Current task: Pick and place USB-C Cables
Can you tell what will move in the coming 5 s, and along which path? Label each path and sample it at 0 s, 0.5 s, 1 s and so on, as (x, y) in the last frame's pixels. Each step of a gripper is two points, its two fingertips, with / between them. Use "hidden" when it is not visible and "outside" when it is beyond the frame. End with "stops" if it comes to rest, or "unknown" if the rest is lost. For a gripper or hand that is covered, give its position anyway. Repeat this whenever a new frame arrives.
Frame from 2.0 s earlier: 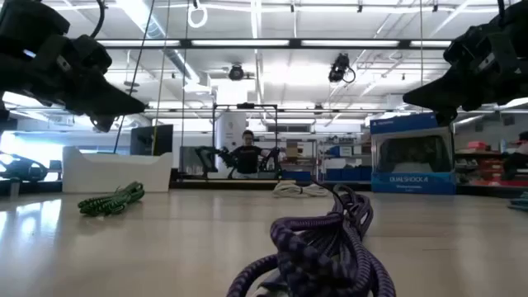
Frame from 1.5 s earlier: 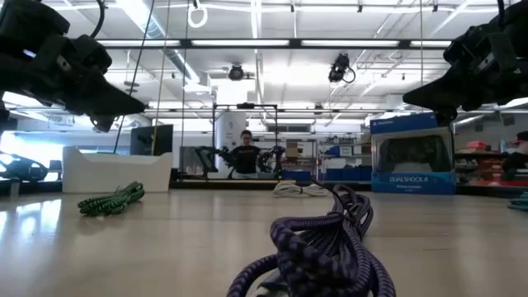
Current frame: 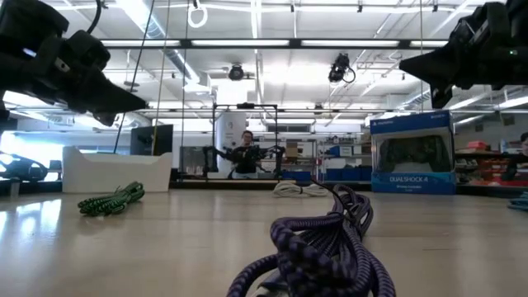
white coiled cable: (301, 190) (301, 190) (301, 190) (301, 190) (301, 190) (302, 190) (290, 158) (274, 118) (256, 155) (238, 191) (239, 191)
robot's left gripper: (145, 106)/(144, 105) (152, 65)/(151, 62) (160, 43)/(158, 35) (179, 56)/(178, 48) (162, 84)/(159, 80) (162, 83)/(159, 80) (163, 83)/(160, 79) (169, 72)/(167, 68) (179, 25)/(170, 13) (185, 36)/(176, 22) (185, 38)/(175, 23)
robot's right gripper: (399, 66)/(398, 67) (398, 55)/(398, 56) (380, 18)/(376, 29) (309, 95)/(308, 97) (299, 176)/(297, 171) (303, 197)/(302, 192) (298, 186)/(298, 186) (269, 111)/(269, 111) (245, 41)/(245, 41) (240, 44)/(240, 44) (248, 157)/(250, 158)

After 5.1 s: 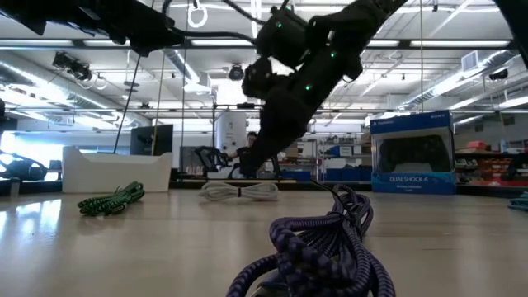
white coiled cable: (239, 191) (246, 159) (249, 127) (236, 94) (224, 60) (221, 55) (220, 58) (210, 67) (161, 107) (141, 123) hidden
robot's left gripper: (184, 40)/(175, 26) (184, 42)/(174, 27) (184, 42)/(174, 27) (191, 45)/(181, 32) (209, 44)/(200, 31) (208, 42)/(203, 37) (207, 45)/(207, 44) (203, 56)/(203, 55) (149, 92)/(151, 92) (131, 107)/(134, 108) (125, 108)/(136, 111)
robot's right gripper: (245, 168)/(247, 169) (252, 200)/(252, 199) (242, 99)/(243, 99) (224, 51)/(225, 52) (222, 52)/(222, 53) (222, 53)/(223, 53) (222, 54)/(223, 55) (240, 86)/(244, 89) (260, 108)/(264, 111) (255, 103)/(260, 107) (253, 101)/(259, 106)

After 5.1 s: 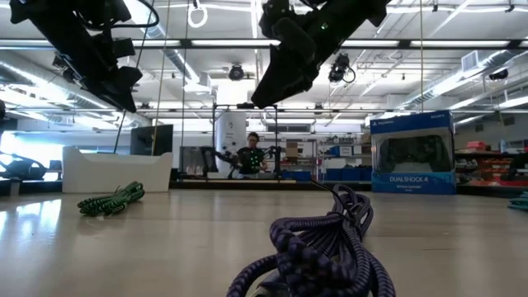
purple braided cable: (320, 249) (320, 249) (320, 249) (320, 249) (320, 249) (316, 251) (251, 224) (220, 171) (214, 109) (211, 93) (208, 89)
robot's left gripper: (124, 108)/(136, 111) (162, 94)/(163, 88) (145, 75)/(131, 61) (147, 95)/(128, 89) (151, 102)/(133, 96) (147, 98)/(128, 90) (154, 96)/(139, 90) (174, 82)/(164, 78) (183, 71)/(169, 61) (180, 88)/(169, 82) (177, 89)/(168, 84)
robot's right gripper: (253, 101)/(259, 106) (254, 93)/(256, 104) (303, 144)/(302, 149) (330, 121)/(311, 134) (344, 135)/(315, 142) (371, 197)/(330, 197) (333, 213)/(330, 212) (271, 111)/(271, 111) (261, 110)/(262, 110) (243, 89)/(243, 89) (245, 92)/(245, 93)

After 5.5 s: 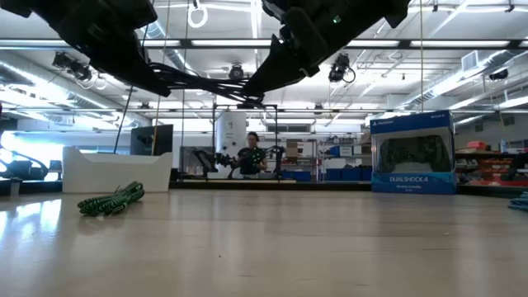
purple braided cable: (205, 85) (183, 104) (156, 93) (135, 114) (121, 138) hidden hidden hidden hidden hidden hidden
green braided cable: (112, 200) (112, 200) (112, 200) (112, 200) (112, 200) (112, 200) (112, 200) (112, 200) (110, 198) (139, 194) (153, 142)
robot's left gripper: (169, 94)/(169, 94) (152, 108)/(152, 108) (130, 98)/(130, 98) (116, 112)/(117, 113) (108, 136)/(110, 137) (124, 138)/(133, 142) (139, 130)/(114, 132) (155, 175)/(113, 189) (154, 197)/(116, 211) (136, 203)/(133, 204) (158, 139)/(157, 140)
robot's right gripper: (244, 92)/(246, 93) (254, 84)/(257, 83) (262, 82)/(265, 81) (261, 82)/(265, 80) (261, 82)/(264, 80) (262, 82)/(265, 81) (269, 71)/(273, 70) (270, 54)/(274, 54) (272, 56)/(275, 56) stops

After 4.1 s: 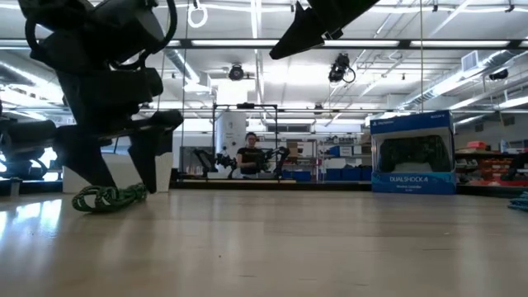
green braided cable: (110, 198) (147, 193) (154, 129) (133, 130) (120, 143) (116, 155) hidden hidden hidden hidden hidden
robot's left gripper: (150, 199)/(117, 210) (141, 199)/(138, 200) (154, 131)/(154, 132) (131, 132)/(131, 133) (123, 139)/(124, 140) (122, 138)/(126, 143) (146, 116)/(135, 114) (59, 105)/(6, 92) outside outside outside
robot's right gripper: (272, 56)/(275, 56) (272, 57)/(275, 57) (273, 58)/(276, 58) (276, 63)/(279, 62) (277, 63)/(280, 63) (277, 63)/(280, 63) (278, 65)/(280, 65) (279, 67)/(281, 66) (279, 66)/(281, 65) (279, 63)/(282, 63) (280, 58)/(282, 58)

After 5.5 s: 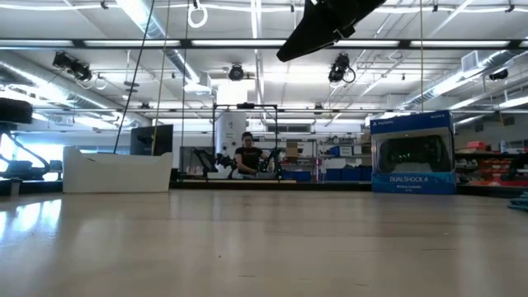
red coiled cable: hidden hidden (140, 115) (138, 120) (134, 130) (131, 139) hidden hidden hidden hidden hidden
robot's left gripper: outside (93, 132)/(91, 133) (143, 114)/(143, 114) (135, 123)/(135, 124) (133, 132)/(133, 133) (128, 142)/(129, 143) (128, 142)/(133, 144) (205, 131)/(207, 126) (260, 72)/(256, 60) outside outside
robot's right gripper: (280, 57)/(282, 58) (288, 57)/(288, 58) (304, 49)/(302, 50) (310, 34)/(308, 37) (309, 33)/(307, 37) (310, 34)/(308, 38) (312, 37)/(310, 41) (346, 71)/(343, 75) (484, 92)/(463, 101) outside outside/(526, 202)

